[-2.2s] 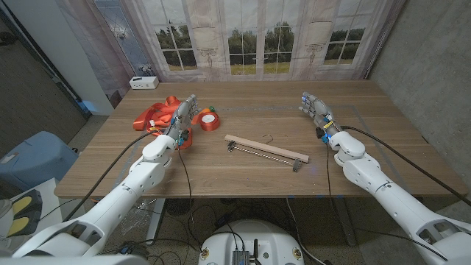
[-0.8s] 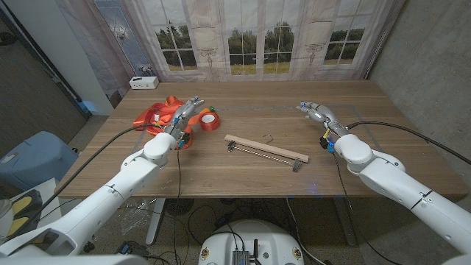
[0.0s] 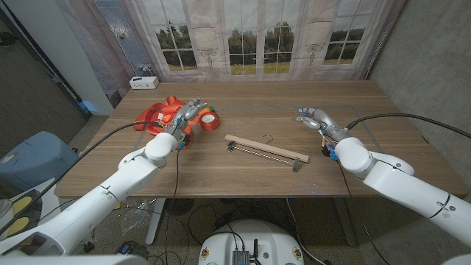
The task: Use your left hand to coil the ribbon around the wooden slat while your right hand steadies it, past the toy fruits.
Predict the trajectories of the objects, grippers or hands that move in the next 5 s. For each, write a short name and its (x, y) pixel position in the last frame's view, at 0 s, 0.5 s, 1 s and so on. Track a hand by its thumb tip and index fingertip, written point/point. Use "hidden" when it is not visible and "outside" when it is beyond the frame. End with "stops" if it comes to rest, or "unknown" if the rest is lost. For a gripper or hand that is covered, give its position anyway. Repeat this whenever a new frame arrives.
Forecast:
right robot hand: (296, 119)/(299, 110) (294, 126)/(298, 116) (291, 131)/(295, 121) (288, 137)/(292, 126) (285, 143)/(289, 132) (282, 149)/(287, 138) (282, 153)/(286, 142) (286, 156)/(288, 145) (289, 157)/(290, 147) (292, 155)/(290, 146) (295, 155)/(292, 145)

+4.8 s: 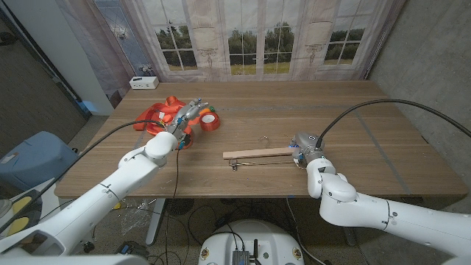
wooden hanger with metal clips: (265, 155) (269, 150) (271, 144) (270, 137) (269, 130) (270, 126) stops
left robot hand: (208, 104)/(199, 99) (208, 108)/(198, 102) (209, 113)/(198, 105) (212, 117)/(201, 109) (213, 120)/(202, 113) (211, 122)/(200, 115) (210, 122)/(198, 117) (209, 122)/(195, 119) (207, 123)/(194, 121) (207, 123)/(195, 120) (220, 111)/(207, 107)
right robot hand: (294, 155)/(291, 145) (296, 154)/(293, 144) (298, 150)/(295, 140) (299, 142)/(296, 131) (300, 135)/(296, 123) (301, 130)/(297, 120) stops

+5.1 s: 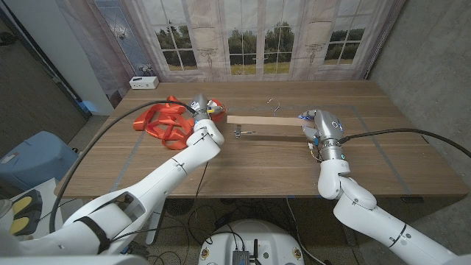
wooden hanger with metal clips: (272, 124) (268, 121) (264, 117) (260, 113) (255, 110) (251, 109) (249, 108) (250, 105) (253, 100) (259, 88) (264, 75)
red ribbon spool: (214, 110) (219, 93) (224, 76) (231, 61) (240, 48) (250, 41) (258, 39) (266, 42) (274, 48) (276, 61) (274, 80)
red satin ribbon: (169, 121) (171, 118) (174, 116) (177, 114) (181, 113) (184, 112) (186, 112) (191, 111) (197, 110) (200, 110) (202, 109)
left robot hand: (222, 108)/(209, 105) (228, 91)/(213, 86) (234, 74)/(217, 68) (242, 58)/(223, 51) (250, 46)/(232, 39) (258, 38)/(241, 31) (265, 37)/(248, 28) (271, 40)/(255, 29) (275, 46)/(263, 34) (276, 58)/(265, 47) (274, 75)/(265, 68)
right robot hand: (302, 127)/(299, 117) (298, 125)/(295, 115) (294, 123)/(291, 113) (289, 120)/(286, 110) (284, 117)/(282, 106) (280, 116)/(277, 105) (279, 115)/(276, 105) (279, 112)/(276, 102) (280, 108)/(277, 99) (283, 100)/(283, 90) (290, 94)/(292, 82)

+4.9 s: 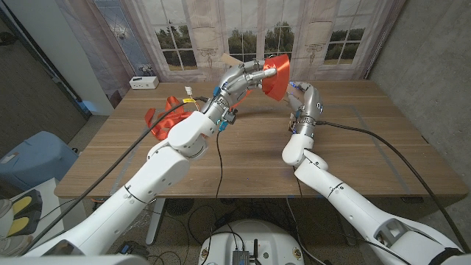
wooden hanger with metal clips: (263, 77) (269, 68) (274, 57) (283, 52) (285, 53) (274, 62) (262, 71) (254, 81) (246, 88) (238, 97) (236, 102)
red ribbon spool: (275, 76) (269, 96) (257, 107) (245, 111) (229, 105) (214, 92) (203, 78) (196, 63) (195, 45) (211, 23) (238, 15)
red satin ribbon: (202, 109) (205, 108) (212, 109) (218, 111) (221, 116) (221, 118) (219, 116) (215, 119) stops
left robot hand: (275, 71)/(266, 63) (268, 89)/(260, 88) (257, 100)/(249, 102) (246, 103)/(237, 106) (231, 97)/(221, 101) (217, 84)/(205, 88) (206, 70)/(194, 75) (200, 53)/(187, 59) (199, 33)/(186, 40) (218, 10)/(202, 18) (245, 2)/(227, 10)
right robot hand: (288, 95)/(290, 83) (297, 89)/(299, 77) (302, 81)/(306, 70) (308, 80)/(314, 69) (309, 82)/(316, 72) (303, 87)/(308, 76) (297, 91)/(299, 80) (291, 96)/(292, 83) (285, 99)/(284, 88) (279, 104)/(276, 93) (274, 106)/(272, 96)

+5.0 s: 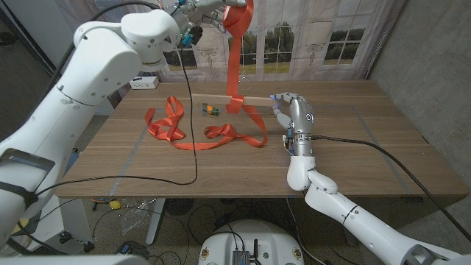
wooden hanger with metal clips: (236, 102) (239, 101) (244, 94) (249, 88) (248, 89) (247, 89) (250, 85) (256, 77) (267, 65) (277, 52) (281, 49)
red ribbon spool: (238, 15) (272, 22) (294, 57) (288, 53) (272, 34) (255, 15) (255, 17) (252, 32) (239, 59) (226, 87) (211, 99)
red satin ribbon: (214, 120) (216, 121) (215, 122) (215, 122) (216, 121) (216, 119) (217, 118) (219, 117) (224, 113) (229, 110) (231, 113)
left robot hand: (245, 2)/(227, 10) (279, 13)/(259, 14) (302, 49)/(290, 35) (297, 52)/(283, 31) (282, 33)/(266, 17) (267, 15)/(249, 3) (267, 17)/(246, 3) (262, 32)/(241, 17) (246, 55)/(228, 45) (230, 79)/(215, 74) (215, 90)/(200, 90)
right robot hand: (274, 106)/(272, 96) (274, 107)/(271, 97) (277, 103)/(274, 92) (280, 99)/(278, 88) (280, 99)/(278, 88) (280, 99)/(278, 88) (283, 94)/(281, 83) (290, 89)/(289, 77) (301, 82)/(302, 70) (312, 76)/(315, 63) (315, 74)/(319, 62)

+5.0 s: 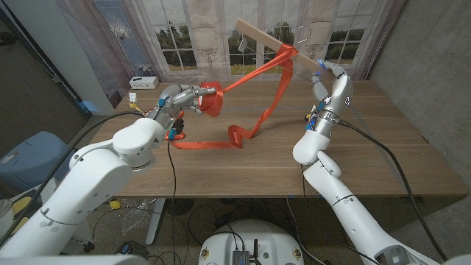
wooden hanger with metal clips: (281, 49) (276, 53) (276, 51) (271, 56) (264, 66) (255, 77) (247, 87) (243, 94) (239, 99) (240, 96) (248, 87)
red ribbon spool: (211, 99) (197, 96) (184, 91) (179, 81) (181, 68) (189, 51) (201, 33) (215, 16) (230, 4) (252, 1) (267, 10)
red satin ribbon: (231, 113) (230, 114) (229, 114) (227, 115) (224, 115) (221, 116) (220, 117) (220, 117) (220, 118) (222, 118) (224, 116)
left robot hand: (215, 90)/(200, 90) (201, 89)/(187, 91) (190, 83)/(175, 87) (186, 73)/(170, 76) (189, 60)/(173, 63) (197, 43)/(181, 45) (210, 25)/(193, 27) (223, 9)/(206, 10) (238, 0)/(221, 0) (260, 0)/(242, 0) (273, 11)/(257, 0)
right robot hand: (315, 74)/(319, 62) (310, 76)/(314, 62) (306, 77)/(312, 64) (303, 81)/(308, 68) (298, 85)/(302, 73) (290, 91)/(292, 79) (284, 96)/(284, 85) (279, 100)/(277, 88) (277, 102)/(272, 91) (276, 99)/(272, 88) (279, 94)/(279, 84)

